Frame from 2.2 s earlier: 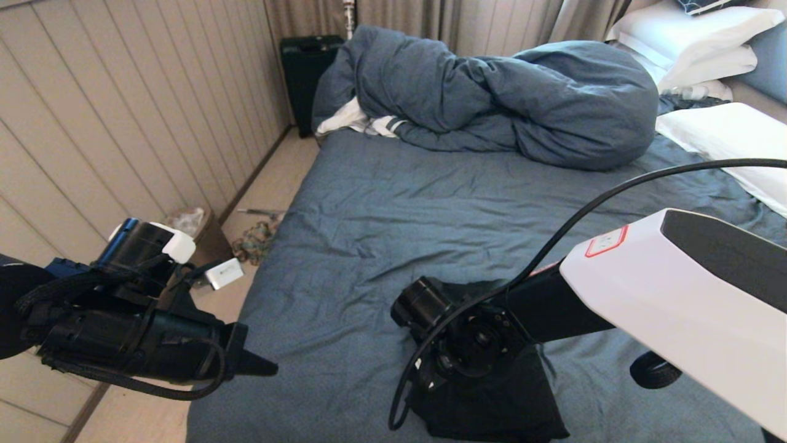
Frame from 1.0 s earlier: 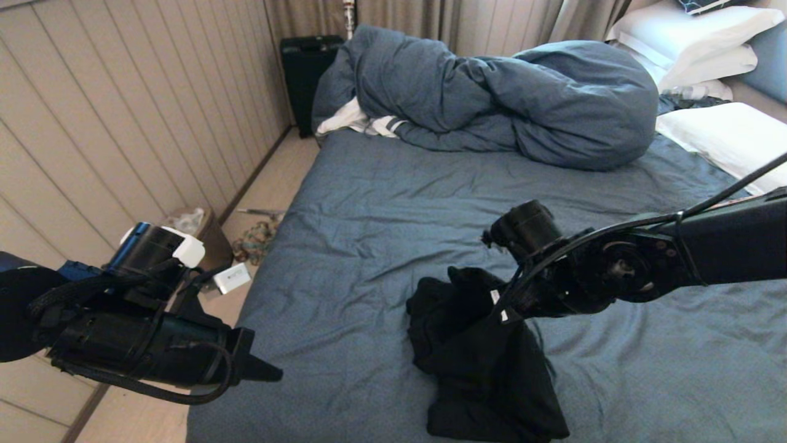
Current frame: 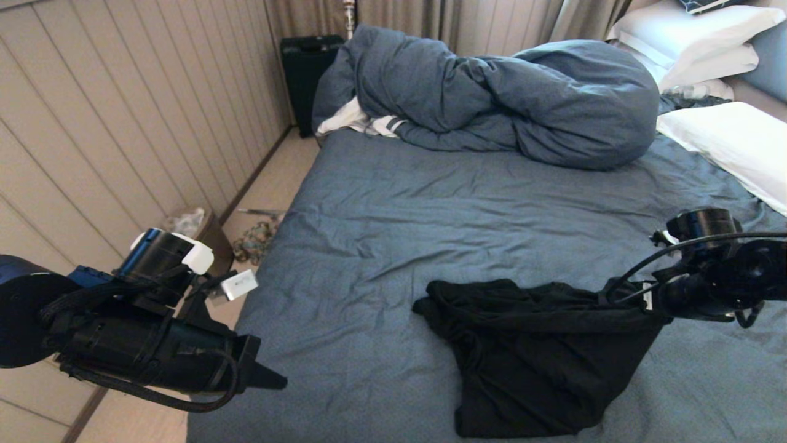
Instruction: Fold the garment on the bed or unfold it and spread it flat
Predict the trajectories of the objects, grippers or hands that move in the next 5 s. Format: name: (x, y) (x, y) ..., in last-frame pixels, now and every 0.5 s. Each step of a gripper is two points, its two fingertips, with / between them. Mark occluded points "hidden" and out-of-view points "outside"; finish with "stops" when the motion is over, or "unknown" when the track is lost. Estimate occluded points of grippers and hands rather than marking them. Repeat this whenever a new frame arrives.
black T-shirt: (539, 351) (549, 357) (551, 358) stops
robot's left gripper: (282, 381)/(282, 381) (284, 385)/(285, 385) (284, 385)/(285, 385) (285, 386)/(286, 386) (287, 390)/(287, 390) (287, 391)/(288, 391) (287, 394)/(288, 394) (288, 395)/(289, 395) (288, 396)/(289, 396) stops
robot's right gripper: (655, 307)/(659, 307) (677, 352)/(681, 352) (658, 350)/(699, 354) (639, 313)/(693, 316) (574, 304)/(576, 304) (503, 300)/(516, 295) (468, 306)/(502, 291) (465, 310)/(493, 297) (481, 299)/(483, 299) (543, 276)/(545, 275) (624, 283)/(626, 283)

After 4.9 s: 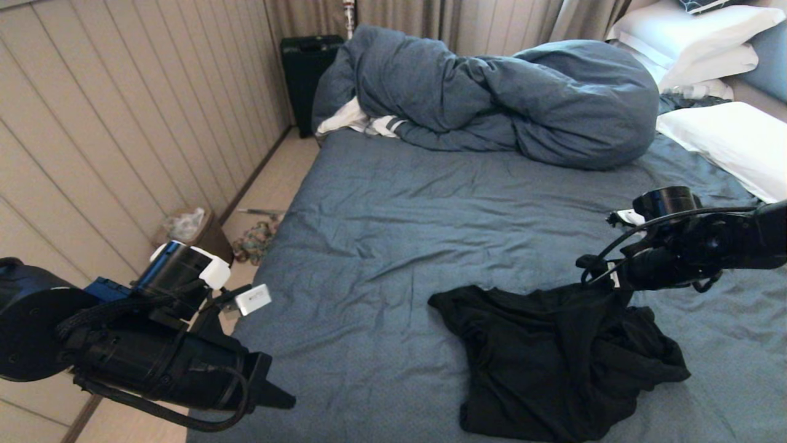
robot's left gripper: (291, 401)/(292, 401) (293, 405)/(294, 405) (294, 406)/(295, 406) (295, 408)/(296, 408) (297, 408)/(297, 408) (335, 377)/(336, 377) (399, 380)/(430, 388) (440, 372)/(492, 393) (446, 366)/(501, 392) (444, 364)/(496, 397) (452, 376)/(491, 405)
robot's right gripper: (617, 281)/(618, 281) (661, 279)/(663, 279) (668, 292)/(672, 292) (654, 294)/(692, 293) (668, 285)/(671, 285) (646, 273)/(648, 273) (633, 268)/(635, 268) (638, 270)/(640, 271) stops

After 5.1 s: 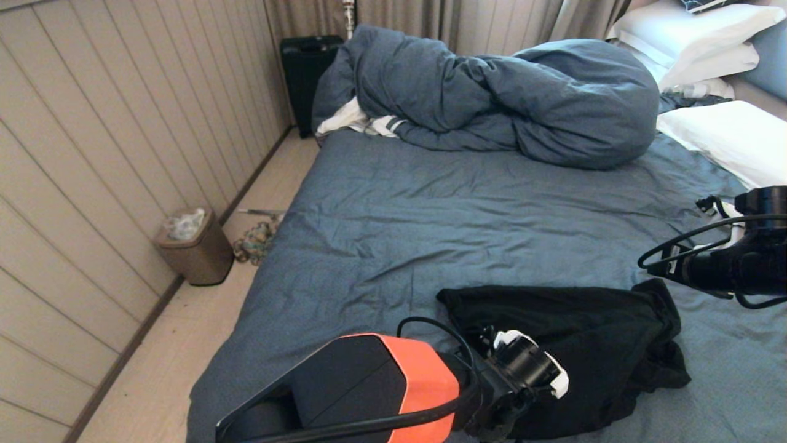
black T-shirt: (562, 354) (560, 351) (536, 358) (508, 372) (498, 374) stops
robot's left gripper: (454, 377)/(489, 404) (456, 374)/(457, 376) (409, 383)/(410, 384) (367, 413)/(369, 414) (361, 410)/(372, 417) (356, 381)/(397, 400) (373, 322)/(375, 322) (384, 283)/(385, 283) (403, 296)/(404, 296) (409, 321)/(411, 321) (405, 330)/(440, 337)
robot's right gripper: (644, 271)/(645, 272) (646, 272)/(647, 272) (647, 272)/(648, 273) (647, 274)/(648, 275) (646, 277)/(647, 278) (645, 279)/(647, 280) (619, 289)/(620, 290) (591, 289)/(593, 290) (599, 287)/(600, 288) (593, 283)/(595, 284) (593, 286)/(594, 286)

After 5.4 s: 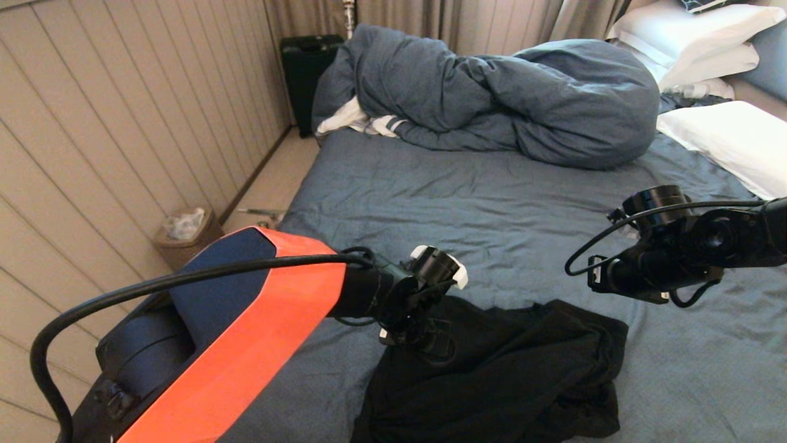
black T-shirt: (497, 374) (497, 374) (496, 377) (500, 380) (505, 384) (509, 386) (509, 386) (509, 388) (509, 391) stops
robot's left gripper: (402, 337)/(445, 347) (422, 345)/(423, 345) (427, 330)/(427, 330) (419, 375)/(420, 375) (423, 405)/(424, 406) (423, 408)/(424, 408) (423, 405)/(424, 406) (415, 413)/(417, 414) (410, 426)/(411, 426) (406, 442)/(406, 442) outside
robot's right gripper: (591, 289)/(593, 289) (591, 288)/(593, 288) (595, 290)/(597, 290) (596, 296)/(598, 296) (560, 320)/(561, 320) (532, 346)/(560, 346) (523, 357)/(568, 358) (550, 375)/(552, 374) (574, 392)/(576, 392) (603, 426)/(605, 425) (595, 430)/(616, 428)

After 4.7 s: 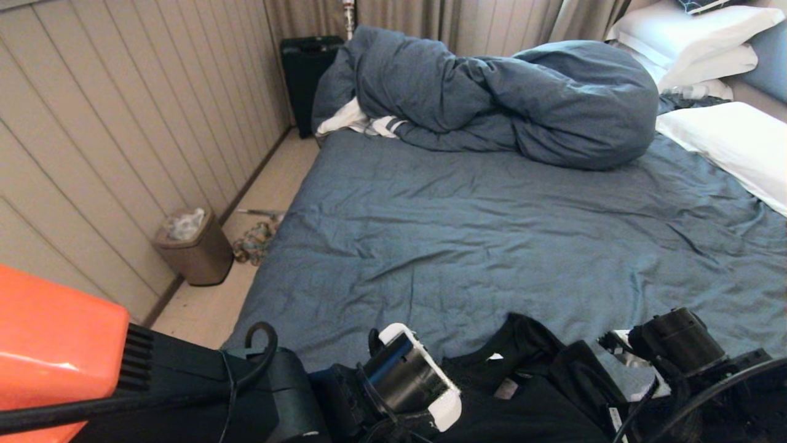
robot's left gripper: outside (396, 437)/outside (390, 410)/(445, 435) (388, 351)/(447, 364) (382, 347)/(441, 359) (384, 352)/(419, 357) (381, 356)/(382, 356) stops
robot's right gripper: (605, 429)/(607, 429) (586, 426)/(620, 422) (550, 366)/(602, 364) (494, 345)/(546, 339) (466, 351)/(518, 341) (464, 362)/(516, 351) (451, 377)/(502, 362) (438, 382)/(489, 365) (439, 390)/(490, 371) (453, 395)/(484, 381) (468, 382)/(470, 382)

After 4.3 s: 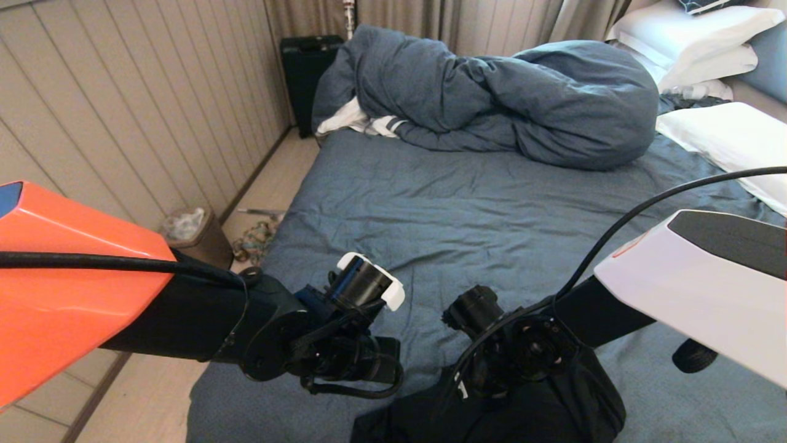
black T-shirt: (509, 396) (505, 393) (501, 390) (490, 371) (478, 349) (466, 328) stops
robot's right gripper: (445, 393)/(489, 375) (471, 392)/(472, 392) (459, 349)/(460, 348) (441, 261)/(442, 261) (442, 221)/(444, 221) (450, 227)/(452, 227) (443, 232)/(456, 229) (432, 229)/(466, 223) (443, 226)/(489, 222) (481, 239)/(484, 239) (475, 246)/(477, 246)

